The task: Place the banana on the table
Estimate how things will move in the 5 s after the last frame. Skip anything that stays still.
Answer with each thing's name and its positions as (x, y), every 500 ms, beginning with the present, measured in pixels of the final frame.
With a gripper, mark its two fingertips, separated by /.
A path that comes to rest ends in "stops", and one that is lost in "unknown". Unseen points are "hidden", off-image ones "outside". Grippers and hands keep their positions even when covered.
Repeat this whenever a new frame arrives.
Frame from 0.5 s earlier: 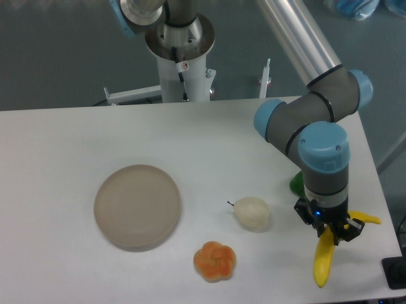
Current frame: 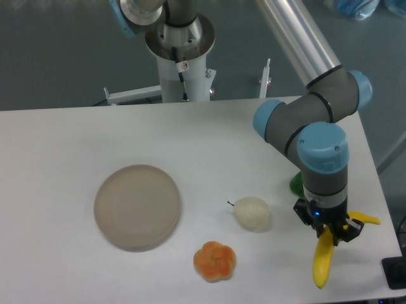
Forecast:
yellow banana: (333, 240) (319, 209) (304, 178) (271, 158) (242, 148) (235, 154) (228, 161) (225, 164) stops
gripper: (334, 240)/(327, 237) (325, 229)/(319, 227) (305, 182)/(299, 179) (274, 151)/(271, 148) (236, 145)/(232, 142) (220, 155)/(216, 153) (224, 160)/(220, 157) (224, 165)/(220, 162) (225, 165)/(220, 162) (225, 165)/(219, 162) (229, 168)/(216, 158)

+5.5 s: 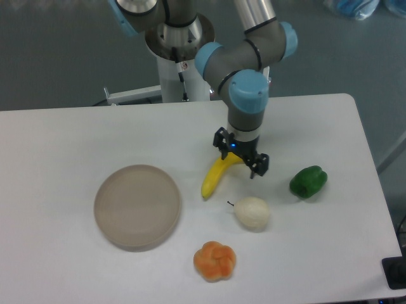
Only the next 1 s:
gripper: (250, 175)/(224, 157) (302, 194)/(269, 178) (331, 211)/(295, 195)

